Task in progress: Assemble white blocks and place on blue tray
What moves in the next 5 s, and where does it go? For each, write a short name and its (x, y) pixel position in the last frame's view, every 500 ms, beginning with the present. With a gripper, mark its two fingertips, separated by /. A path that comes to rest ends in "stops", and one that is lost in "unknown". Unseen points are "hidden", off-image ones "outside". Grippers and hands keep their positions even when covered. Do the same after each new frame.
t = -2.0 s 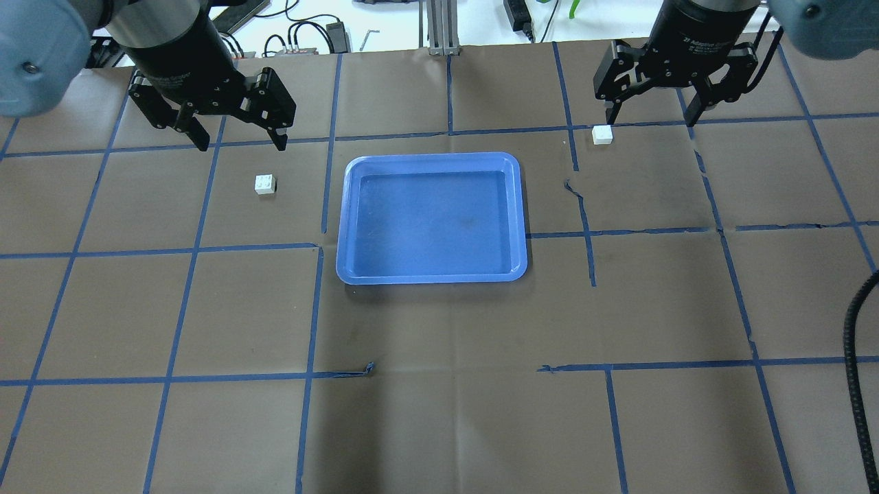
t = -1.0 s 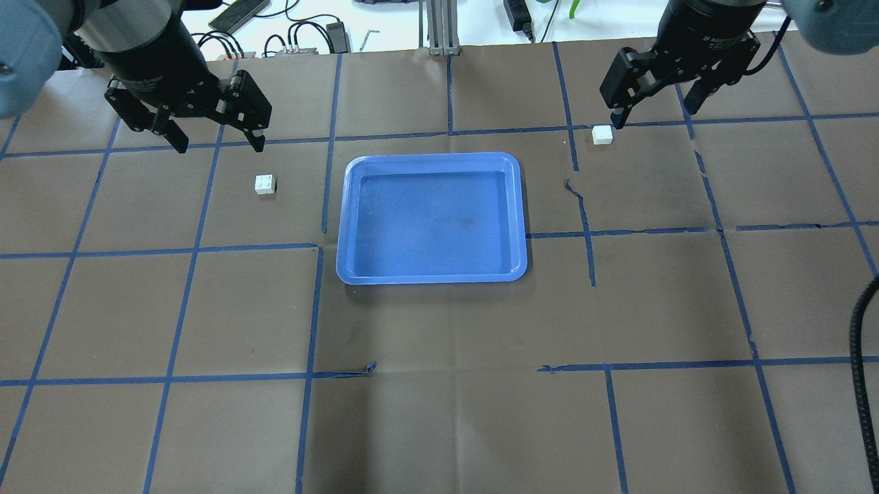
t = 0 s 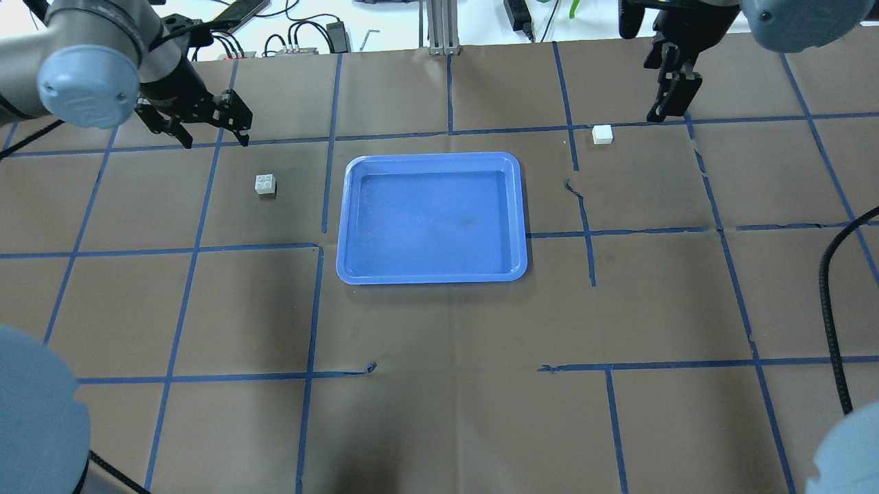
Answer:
small white block: (265, 184) (265, 184) (262, 184) (288, 172) (366, 182) (402, 205) hidden hidden (420, 233) stops
small white block: (602, 134) (602, 134) (602, 134) (602, 134) (602, 134) (602, 134) (602, 137) (602, 129) (603, 118) (585, 134) (563, 154)
robot's left gripper: (214, 159)/(261, 157) (238, 183)/(280, 181) (247, 185)/(278, 184) (264, 173)/(281, 173) (360, 177)/(376, 182) (403, 197)/(413, 210) (410, 208)/(412, 224) (418, 223)/(419, 239) (420, 216)/(422, 246) (406, 186)/(410, 230) (370, 164)/(377, 211)
robot's right gripper: (668, 98)/(653, 52) (655, 73)/(639, 32) (635, 99)/(625, 62) (620, 140)/(609, 107) (618, 150)/(605, 116) (615, 152)/(603, 120) (609, 146)/(603, 128) (607, 142)/(602, 128) (609, 127)/(604, 113) (605, 139)/(600, 124) (549, 170)/(547, 155)

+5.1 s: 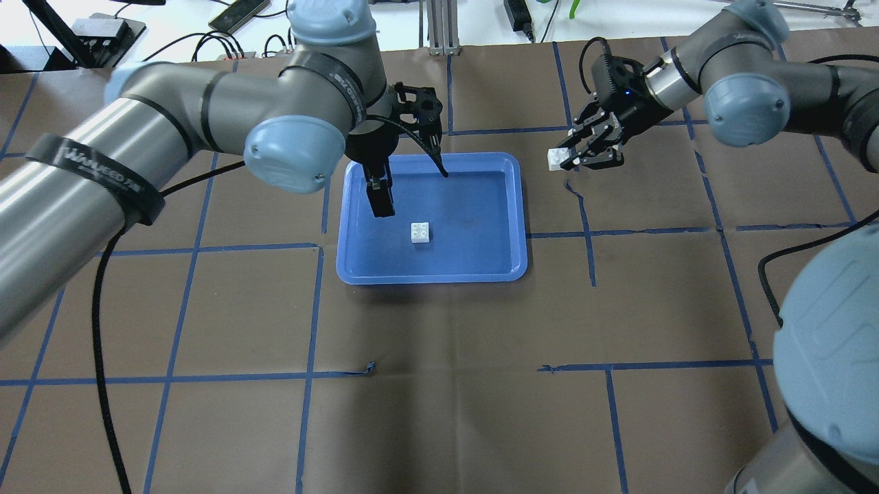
small white block: (558, 159) (464, 193) (444, 211) (440, 216) (436, 220) (435, 221) (434, 223) (434, 225) stops
robot's left gripper: (355, 163)/(362, 211) (286, 167)/(299, 217) (233, 165)/(274, 201) (190, 172)/(256, 183) (181, 178)/(254, 175) stops
robot's right gripper: (529, 176)/(528, 160) (461, 203)/(463, 186) (446, 220)/(448, 203) (438, 228)/(440, 211) (438, 230)/(440, 214) (437, 232)/(438, 216) (436, 233)/(438, 216) (436, 234)/(438, 218) stops

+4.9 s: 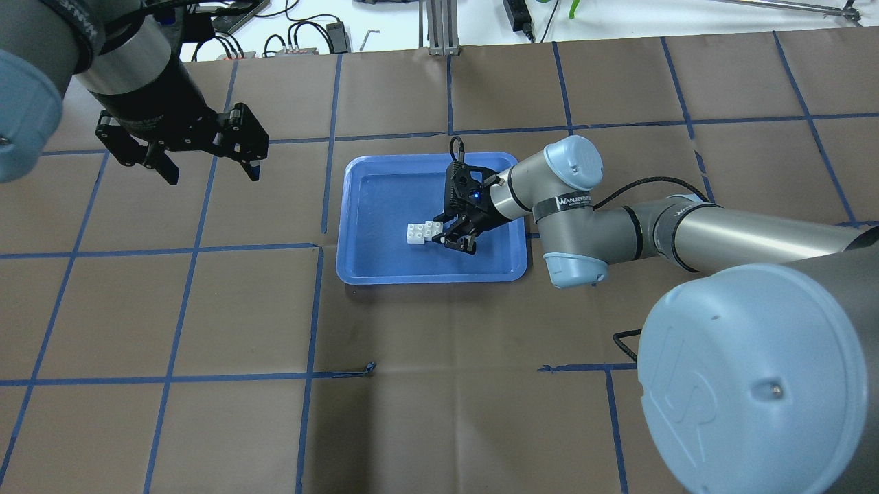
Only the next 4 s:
robot's right gripper: (436, 239)/(437, 223) (436, 240)/(437, 224) (436, 243)/(438, 221) (436, 245)/(438, 216) (439, 240)/(450, 199) (464, 231)/(488, 196) (519, 212)/(567, 190) (565, 179)/(631, 168) (609, 158)/(682, 150)

